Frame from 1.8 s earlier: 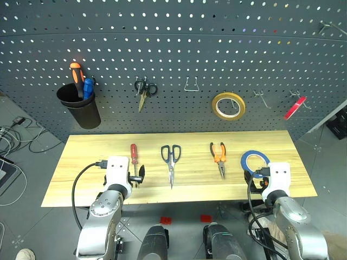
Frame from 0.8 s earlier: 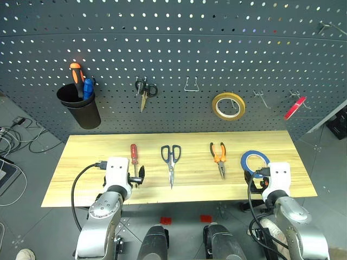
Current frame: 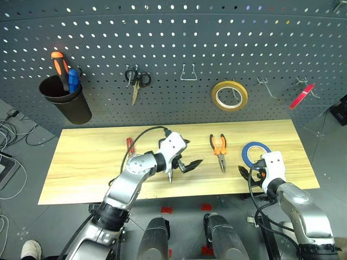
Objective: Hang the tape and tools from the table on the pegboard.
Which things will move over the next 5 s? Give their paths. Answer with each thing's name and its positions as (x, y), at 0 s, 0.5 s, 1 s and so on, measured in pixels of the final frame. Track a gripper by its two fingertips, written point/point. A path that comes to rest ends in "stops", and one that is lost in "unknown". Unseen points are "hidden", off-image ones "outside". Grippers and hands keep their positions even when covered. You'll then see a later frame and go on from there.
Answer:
blue tape roll: (256, 156) (258, 149) (259, 145) (257, 145) (269, 125) (271, 107) (266, 99) (261, 96) (264, 99) (268, 99) (272, 94)
orange-handled pliers: (220, 151) (220, 144) (221, 141) (221, 141) (220, 144) (220, 149) (220, 152) (219, 152) (219, 153) (220, 150) (220, 146)
blue-handled scissors: (169, 156) (168, 150) (166, 147) (166, 147) (168, 150) (169, 154) (170, 157) (170, 158) (170, 158) (171, 155) (170, 151)
red-handled screwdriver: (132, 155) (127, 149) (126, 146) (126, 146) (128, 149) (131, 154) (133, 156) (132, 158) (133, 158) (133, 154) (132, 150)
left gripper: (190, 141)/(203, 160) (217, 137)/(224, 159) (222, 139)/(227, 161) (224, 136)/(230, 159) (215, 127)/(227, 149) (215, 113)/(231, 133) (220, 104)/(238, 123) (213, 118)/(229, 138) (190, 140)/(204, 159) (179, 148)/(193, 166) (180, 147)/(194, 165)
right gripper: (239, 165)/(262, 157) (238, 155)/(260, 147) (237, 152)/(259, 145) (248, 151)/(254, 148) (250, 132)/(257, 129) (248, 116)/(257, 112) (245, 112)/(259, 108) (235, 134)/(254, 130) (217, 154)/(237, 147) (210, 154)/(227, 148) (212, 148)/(227, 145)

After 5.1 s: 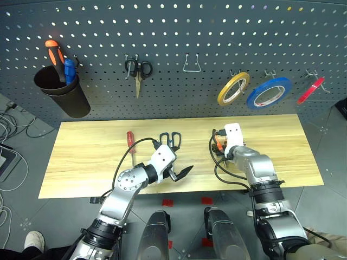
blue tape roll: (269, 93) (269, 97) (269, 101) (270, 108) (270, 111) (270, 112) (269, 113) (271, 110) (271, 104) (271, 92) (276, 89)
orange-handled pliers: (220, 146) (214, 129) (209, 113) (204, 80) (205, 48) (204, 53) (205, 74) (203, 79) (198, 73) (194, 59) (194, 53)
blue-handled scissors: (170, 151) (172, 153) (174, 155) (176, 158) (176, 160) (176, 160) (177, 160) (176, 159) (174, 156) (170, 150) (171, 147)
red-handled screwdriver: (132, 150) hidden hidden (141, 157) (141, 159) (142, 159) (142, 159) (141, 158) (137, 154) (132, 148) (131, 146)
left gripper: (180, 147)/(194, 165) (171, 142)/(187, 158) (161, 138)/(181, 151) (155, 123)/(178, 135) (159, 103)/(182, 114) (159, 94)/(183, 104) (160, 93)/(183, 104) (161, 108)/(185, 117) (158, 141)/(185, 148) (161, 156)/(183, 162) (164, 158)/(173, 161)
right gripper: (214, 147)/(226, 145) (208, 132)/(221, 128) (202, 116)/(216, 111) (194, 87)/(211, 81) (194, 56)/(213, 51) (194, 61)/(212, 57) (192, 69)/(214, 66) (193, 95)/(212, 84) (198, 153)/(211, 133) (197, 171)/(207, 148) (195, 167)/(205, 144)

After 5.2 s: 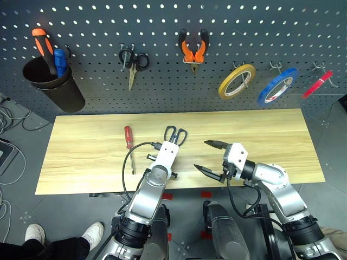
blue tape roll: (278, 87) (274, 91) (274, 101) (272, 108) (271, 110) (271, 111) (274, 105) (278, 99) (282, 91) (285, 90) (286, 92)
orange-handled pliers: (194, 51) (195, 56) (200, 69) (203, 77) (203, 79) (203, 81) (203, 72) (204, 64) (203, 53) (203, 50) (205, 52)
blue-handled scissors: (171, 146) (162, 140) (156, 123) (152, 107) (151, 107) (155, 100) (151, 89) (148, 79) (148, 72) (144, 68) (144, 69)
red-handled screwdriver: (130, 145) (131, 147) (137, 152) (141, 157) (141, 158) (142, 159) (140, 153) (138, 148) (134, 142) (133, 138) (128, 129)
left gripper: (165, 159)/(170, 160) (151, 152)/(156, 154) (140, 137)/(145, 139) (135, 124)/(141, 126) (133, 124)/(141, 126) (128, 122)/(144, 131) (119, 132)/(141, 137) (110, 142)/(139, 144) (114, 143)/(138, 143) (129, 139)/(135, 140) (125, 131)/(132, 132)
right gripper: (194, 165)/(204, 142) (198, 155)/(210, 133) (202, 138)/(219, 116) (200, 132)/(219, 110) (201, 130)/(220, 108) (202, 128)/(221, 107) (188, 139)/(204, 116) (175, 150)/(187, 125) (173, 151)/(185, 127) (175, 147)/(187, 124) (183, 141)/(197, 119)

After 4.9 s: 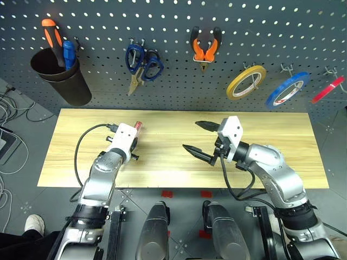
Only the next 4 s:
blue tape roll: (287, 90) (283, 100) (282, 109) (283, 111) (283, 111) (283, 111) (284, 111) (280, 112) (276, 114)
orange-handled pliers: (205, 49) (207, 64) (213, 72) (215, 73) (215, 73) (215, 73) (215, 73) (211, 77) (209, 81)
blue-handled scissors: (142, 67) (151, 79) (163, 86) (164, 85) (163, 85) (163, 85) (166, 86) (166, 91) (164, 93)
red-handled screwdriver: (133, 136) (111, 101) (78, 32) (78, 20) (93, 36) hidden (107, 69) (105, 77) (106, 81)
left gripper: (130, 137)/(136, 139) (106, 105)/(114, 106) (71, 26)/(84, 28) (71, 16)/(85, 18) (88, 41)/(98, 42) (66, 37)/(103, 42) (67, 28)/(111, 35) (97, 86)/(145, 93) (119, 138)/(158, 141)
right gripper: (182, 145)/(195, 122) (187, 127)/(205, 108) (178, 107)/(198, 89) (175, 101)/(196, 83) (175, 97)/(197, 81) (176, 99)/(197, 83) (185, 101)/(207, 86) (204, 120)/(228, 107) (219, 139)/(245, 132)

